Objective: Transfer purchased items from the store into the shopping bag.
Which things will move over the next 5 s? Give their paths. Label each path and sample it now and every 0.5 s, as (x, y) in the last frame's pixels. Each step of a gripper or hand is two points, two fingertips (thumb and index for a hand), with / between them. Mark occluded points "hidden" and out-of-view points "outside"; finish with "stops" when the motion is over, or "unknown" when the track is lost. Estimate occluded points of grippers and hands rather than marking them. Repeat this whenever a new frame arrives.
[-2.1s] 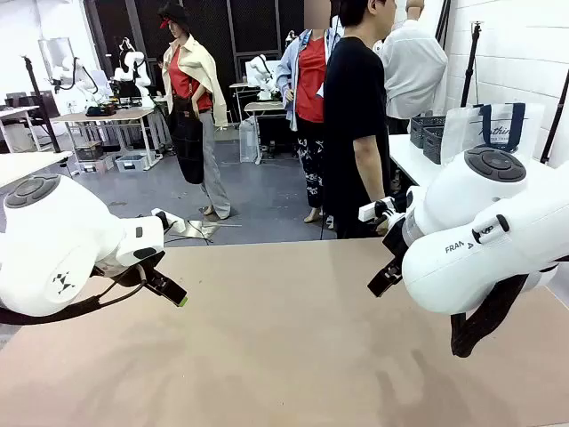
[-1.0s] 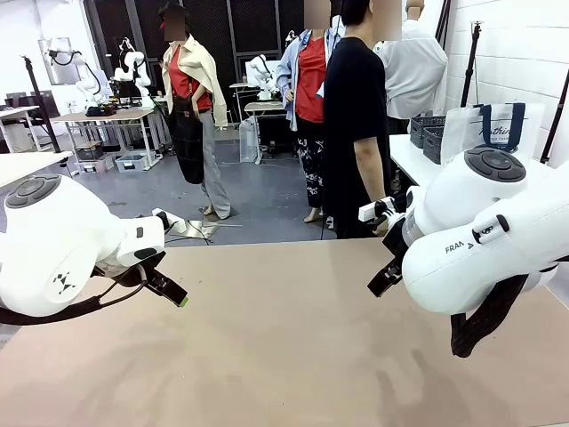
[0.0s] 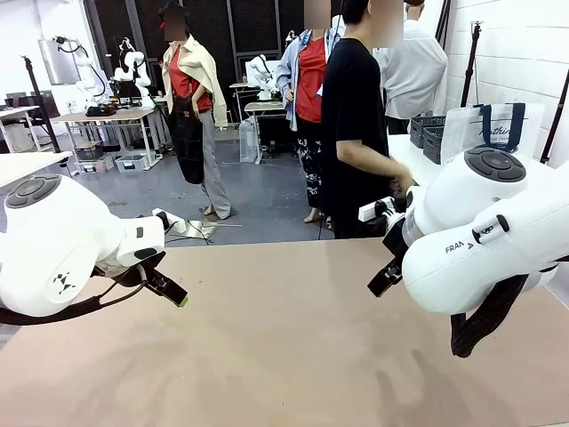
translucent white shopping bag with navy handles: (491, 144) (491, 144) (485, 144) (455, 149) (411, 160) (357, 173) (319, 226) (304, 254) (302, 260) stops
hand on the left: (413, 184)/(408, 196) (450, 139)/(453, 144) (443, 136)/(447, 141) (404, 128)/(408, 133) (371, 133)/(376, 139) (333, 147)/(337, 154) (303, 176)/(305, 185) (293, 202)/(291, 213) (284, 207)/(281, 218) (280, 198)/(278, 208) outside
hand on the right: (396, 185)/(397, 195) outside (390, 165)/(394, 175) (401, 158)/(406, 171) outside outside (348, 237)/(354, 253) (341, 264)/(341, 280) (353, 241)/(352, 257) (382, 201)/(382, 217) (400, 205)/(404, 218)

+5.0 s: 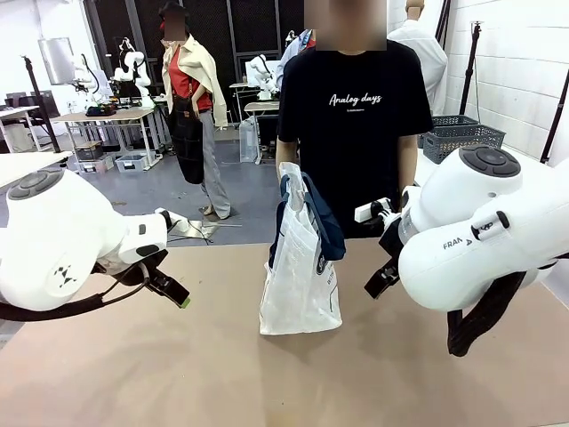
dark gray plastic basket: (463, 144) hidden (463, 144) (463, 144) (463, 144) (463, 144) (461, 142) (448, 134) (437, 138) (443, 141) (445, 158)
hand on the left: outside outside outside outside (386, 226)/(380, 237) (398, 214)/(391, 225) (411, 186)/(404, 198) (432, 128)/(438, 145) (424, 129)/(434, 143) (422, 131)/(435, 145) (411, 143)/(426, 158)
hand on the right: (400, 205)/(404, 218) outside outside outside outside (432, 130)/(429, 152) (431, 129)/(429, 148) (414, 124)/(411, 134) (401, 123)/(399, 134) (404, 123)/(402, 133) (405, 132)/(406, 143)
robot's left gripper: (185, 305)/(157, 288) (195, 282)/(168, 269) (209, 221)/(180, 213) (242, 192)/(213, 187) (253, 195)/(222, 191) (283, 194)/(247, 196) (300, 196)/(263, 200) (300, 198)/(263, 204) (293, 206)/(256, 211) (293, 209)/(257, 214) (288, 210)/(261, 213)
robot's right gripper: (401, 274)/(371, 295) (393, 258)/(362, 275) (389, 198)/(355, 212) (363, 169)/(328, 181) (359, 173)/(323, 182) (346, 169)/(309, 170) (338, 174)/(301, 172) (332, 181)/(296, 179) (333, 193)/(296, 190) (332, 203)/(295, 201) (326, 205)/(299, 203)

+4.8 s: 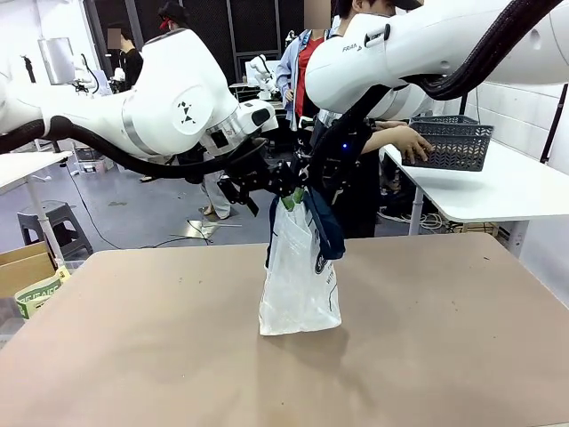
translucent white shopping bag with navy handles: (301, 260) (296, 258) (291, 256) (289, 256) (292, 259) stops
dark gray plastic basket: (446, 148) (442, 174) (438, 201) (445, 233) (460, 262) (461, 269) stops
brown spiral notebook: hidden hidden hidden (446, 239) (457, 264) (459, 271) (461, 270) (440, 204) (389, 159) (358, 157) (363, 162)
small yellow item: hidden hidden hidden (415, 261) (425, 296) (427, 304) stops
hand on the left: (418, 135)/(434, 149) (401, 156)/(414, 171) (385, 176)/(394, 193) (383, 195)/(388, 216) (396, 209)/(397, 238) (388, 216)/(386, 238) (381, 199)/(384, 213) (395, 194)/(404, 204) (372, 176)/(379, 186) (346, 163)/(352, 171) (349, 165)/(354, 173)
hand on the right: (406, 124)/(405, 134) (404, 143)/(408, 155) (401, 163)/(411, 176) (408, 184)/(422, 199) (422, 203)/(439, 219) (415, 202)/(425, 213) (422, 228)/(439, 241) (430, 188)/(438, 203) (425, 194)/(433, 208) (423, 251)/(440, 262) (447, 270)/(468, 274)
robot's left gripper: (292, 209)/(258, 214) (281, 211)/(263, 213) (252, 217)/(251, 217) (230, 222)/(230, 222) (224, 232)/(224, 232) stops
robot's right gripper: (330, 203)/(296, 201) (319, 207)/(304, 205) (328, 211)/(328, 211) (349, 216)/(348, 216) (359, 219)/(359, 219) stops

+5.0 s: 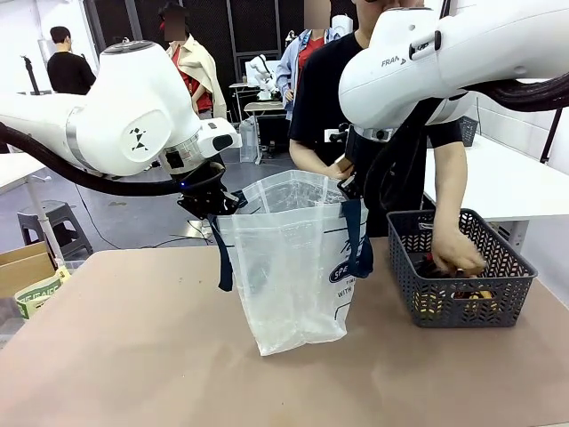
brown spiral notebook: (363, 162) hidden hidden hidden (286, 132) (286, 165) (293, 202) (299, 256) (298, 301) stops
black rectangular item: (421, 267) (421, 267) (424, 269) (424, 214) (420, 180) (412, 179) (406, 178) (403, 178) hidden hidden (281, 199)
hand on the left: (349, 165)/(354, 173) (356, 167)/(360, 177) (356, 168)/(360, 178) (306, 127)/(297, 131) (277, 112)/(260, 116) (281, 136)/(261, 150) (284, 177)/(264, 196) (285, 198)/(269, 214) (285, 177)/(275, 189) (282, 166)/(275, 179) (284, 159)/(279, 172)
hand on the right: (447, 270)/(468, 274) (453, 266)/(469, 270) (418, 264)/(432, 278) (424, 209)/(424, 230) (425, 176)/(416, 200) (417, 174)/(409, 198) (412, 173)/(402, 197) (402, 169)/(395, 189) (370, 170)/(371, 186) (319, 185)/(330, 201) (278, 188)/(296, 205)

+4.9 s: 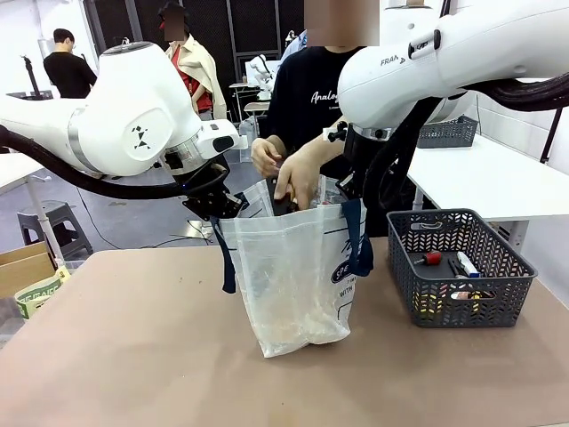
small red-handled tool: (430, 258) (430, 258) (430, 258) (430, 258) hidden hidden hidden hidden (429, 273) hidden hidden
white marker with blue end: (468, 265) (468, 265) (468, 265) (467, 266) (462, 267) hidden hidden hidden (456, 226) (463, 201) (429, 158)
black scissors: (458, 275) (458, 275) (458, 275) (458, 275) (458, 275) hidden hidden hidden (467, 253) (468, 230) hidden
hand on the left: (280, 157)/(276, 171) (299, 167)/(293, 178) (332, 176)/(329, 187) (409, 224)/(403, 235) (443, 259)/(435, 270) (454, 267)/(449, 279) (470, 272)/(462, 285) (473, 269)/(465, 282) (475, 266)/(469, 280) (448, 214)/(450, 229) (343, 137)/(347, 154)
hand on the right: (277, 197)/(298, 213) (283, 153)/(291, 172) (339, 149)/(338, 168) (431, 223)/(442, 236) (452, 262)/(473, 270) (450, 262)/(469, 273) (452, 256)/(468, 269) (450, 243)/(466, 256) (448, 230)/(464, 242) (454, 209)/(469, 213) (421, 161)/(426, 173)

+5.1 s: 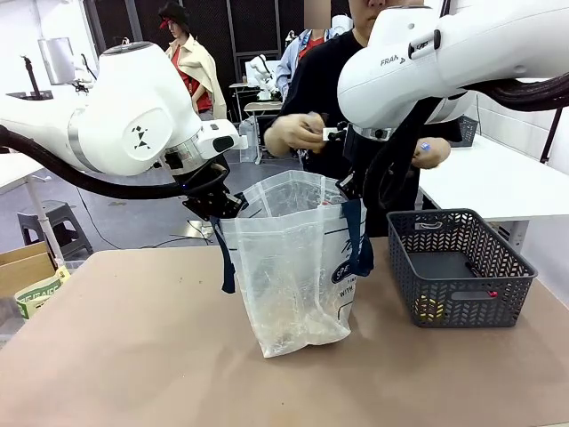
white marker with blue end: (421, 149) hidden hidden hidden (323, 139) (293, 170) hidden hidden hidden hidden hidden
black scissors: hidden hidden (347, 157) (318, 157) (285, 175) (277, 209) hidden hidden hidden hidden hidden
small yellow item: (429, 308) (429, 308) (429, 308) (429, 308) (429, 308) (429, 308) (429, 308) (429, 308) (429, 308) (422, 271) (412, 225)
black pen with pink tip: (481, 279) (481, 279) (481, 279) (481, 279) (481, 279) (481, 279) (481, 279) (481, 279) (481, 279) (467, 273) (450, 265)
hand on the left: (319, 122)/(323, 140) (307, 174)/(301, 190) (295, 226)/(279, 240) (286, 161)/(273, 163) (275, 93)/(261, 91) (285, 105)/(284, 115) (299, 115)/(302, 129) (329, 151)/(331, 167) (398, 183)/(396, 198) (415, 190)/(412, 203) (418, 192)/(413, 202)
hand on the right: (413, 150)/(415, 165) (387, 148)/(388, 161) (362, 145)/(360, 158) (336, 137)/(333, 150) (298, 140)/(293, 152) (274, 174)/(269, 173) (267, 190)/(287, 210) (355, 169)/(359, 189) (432, 236)/(453, 250) (442, 253)/(464, 265) (437, 252)/(454, 263)

